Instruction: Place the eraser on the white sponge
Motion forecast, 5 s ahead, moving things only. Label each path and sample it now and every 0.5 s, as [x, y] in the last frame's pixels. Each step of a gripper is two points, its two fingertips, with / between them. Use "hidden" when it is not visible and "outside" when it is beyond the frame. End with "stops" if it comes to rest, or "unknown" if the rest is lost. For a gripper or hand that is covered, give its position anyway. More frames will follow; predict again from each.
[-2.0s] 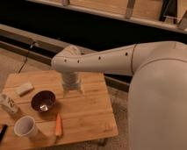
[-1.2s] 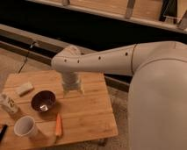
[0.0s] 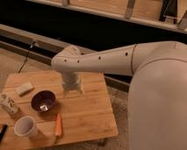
robot's right gripper: [66, 98]/[84, 96] [57, 100]/[75, 95] [31, 111]/[49, 98] [12, 121]/[29, 104] outside/[16, 112] outside/[10, 118] outside/[6, 123] outside/[5, 126] outside/[7, 128] outside/[8, 128] outside/[8, 129]

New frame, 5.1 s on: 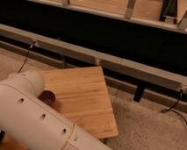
black eraser: [2, 134] [2, 134] [2, 134] [2, 134] [2, 127] hidden hidden hidden hidden hidden hidden
robot's right gripper: outside/[8, 129] outside/[9, 131] outside/[4, 135] [3, 134]/[4, 133] [1, 120]/[2, 119] outside outside outside outside outside outside/[0, 69]

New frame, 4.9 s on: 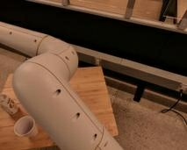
black eraser: hidden hidden hidden hidden hidden hidden hidden [22, 81] [22, 83] [22, 86] [22, 89]
dark purple bowl: hidden hidden [52, 97] [59, 95] stops
robot's right gripper: outside [26, 95]/[27, 94] [36, 103]/[37, 102] [7, 80]/[8, 79] [3, 76]/[4, 75] [7, 80]/[8, 79] [18, 79]/[19, 78] [23, 81]/[24, 80] [23, 83]/[24, 82] [20, 89]/[21, 89] [22, 89]/[23, 88]

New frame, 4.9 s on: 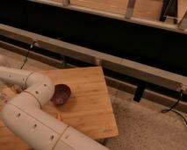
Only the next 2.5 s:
robot's right gripper: [22, 89]/[23, 88] [22, 89]/[23, 88] [21, 90]/[28, 85] [16, 93]/[31, 81] [14, 93]/[31, 82] [13, 92]/[30, 81]

